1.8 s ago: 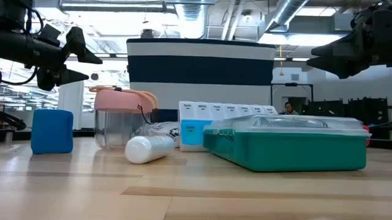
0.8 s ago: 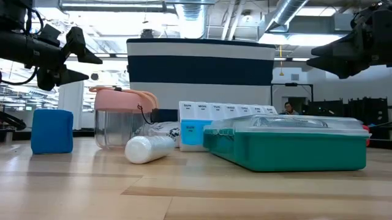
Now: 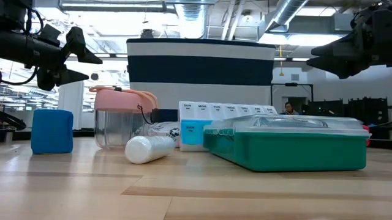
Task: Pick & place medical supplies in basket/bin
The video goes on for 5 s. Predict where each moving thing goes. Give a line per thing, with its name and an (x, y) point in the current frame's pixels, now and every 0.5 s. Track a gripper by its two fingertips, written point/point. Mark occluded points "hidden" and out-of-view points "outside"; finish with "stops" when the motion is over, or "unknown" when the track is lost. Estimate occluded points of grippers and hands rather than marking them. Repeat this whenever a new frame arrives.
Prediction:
robot's left gripper: (89, 77)/(101, 63) (89, 77)/(101, 63) (89, 77)/(101, 63) (89, 77)/(101, 63) (89, 77)/(101, 63) (89, 77)/(101, 63) (89, 77)/(101, 63) (89, 77)/(101, 63) (89, 77)/(101, 63) (101, 71)/(108, 55) (102, 53)/(96, 31)
robot's right gripper: (311, 54)/(307, 63) (311, 54)/(307, 63) (311, 54)/(307, 63) (311, 54)/(307, 63) (310, 54)/(306, 63) (312, 37)/(306, 55) (297, 34)/(294, 50) (287, 61)/(282, 72) (276, 87)/(267, 96) (271, 93)/(262, 101) (272, 93)/(262, 101)

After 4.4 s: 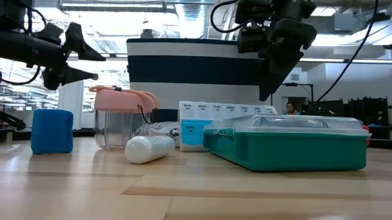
white and blue weekly pill organizer: (227, 126) (227, 126) (227, 126) (227, 126) (227, 126) (226, 126) (222, 126) (222, 126) (223, 125) (225, 124) (223, 101)
robot's left gripper: (95, 74)/(106, 59) (103, 56)/(97, 34) (105, 46)/(99, 30) (101, 49)/(84, 28) (101, 52)/(85, 32) (100, 51)/(87, 34) stops
robot's right gripper: (271, 93)/(262, 101) (272, 93)/(263, 101) (267, 96)/(259, 101) (267, 94)/(261, 101) (270, 94)/(262, 101) (273, 110)/(263, 114) (267, 114)/(255, 119) (267, 114)/(253, 120) (278, 132)/(264, 137) (275, 132)/(268, 135) (278, 123)/(271, 126)

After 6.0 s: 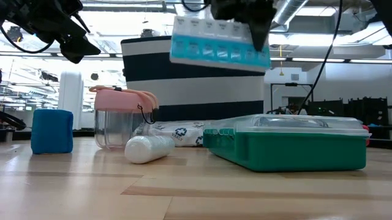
white and blue weekly pill organizer: (220, 43) (200, 5) (190, 2) hidden hidden hidden hidden hidden hidden hidden hidden
robot's left gripper: (99, 52)/(86, 35) (99, 53)/(85, 36) (99, 53)/(86, 36) (101, 55)/(89, 40) (102, 58)/(91, 44) (101, 58)/(91, 44) (102, 59)/(92, 44) (103, 58)/(93, 45) (102, 65)/(86, 53) (83, 73)/(57, 56) (56, 86)/(17, 69)
robot's right gripper: (257, 50)/(252, 58) (231, 14)/(228, 21) (202, 27)/(204, 28) (208, 75)/(208, 76) (208, 82)/(207, 86) (205, 82)/(204, 88) (208, 70)/(209, 71) (216, 7)/(219, 10) outside/(233, 4) outside/(233, 3) outside

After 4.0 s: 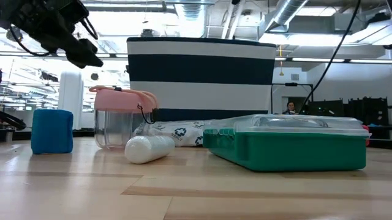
robot's left gripper: (102, 65)/(86, 53) (83, 73)/(57, 56) (56, 86)/(17, 69) (56, 103)/(16, 88) (53, 107)/(14, 92) (55, 113)/(16, 98) (60, 127)/(17, 118) (61, 142)/(14, 140) (70, 146)/(22, 145) (76, 147)/(29, 147) (80, 143)/(39, 144)

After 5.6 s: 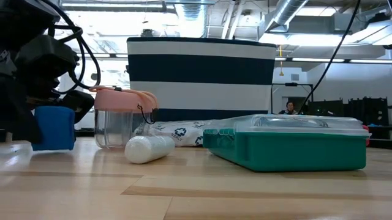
blue bandage roll: (53, 128) (51, 118) hidden hidden hidden hidden hidden (186, 21) (197, 40) hidden hidden
robot's left gripper: (72, 142)/(43, 141) (73, 133)/(42, 128) (85, 99)/(55, 90) (109, 23)/(85, 3) outside outside outside (192, 30)/(195, 23) (210, 60)/(213, 56) (216, 76)/(219, 74) (214, 78)/(218, 76)
robot's right gripper: outside outside outside outside outside outside outside outside (242, 5)/(248, 15) (239, 10)/(246, 19) (239, 10)/(245, 19)

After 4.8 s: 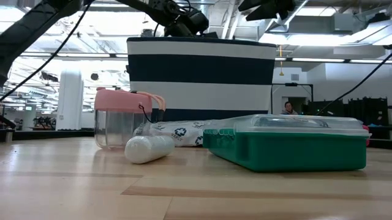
robot's left gripper: (216, 76)/(220, 73) (212, 77)/(215, 75) (195, 28)/(198, 19) outside outside outside outside outside outside outside (147, 1)/outside
robot's right gripper: (239, 10)/(246, 19) (239, 11)/(246, 19) (243, 18)/(249, 25) (259, 27)/(262, 37) (267, 50)/(270, 60) (278, 104)/(282, 106) (264, 125)/(268, 124) (254, 126)/(258, 127) (253, 127)/(255, 129) (250, 126)/(251, 127) (250, 125)/(250, 127)

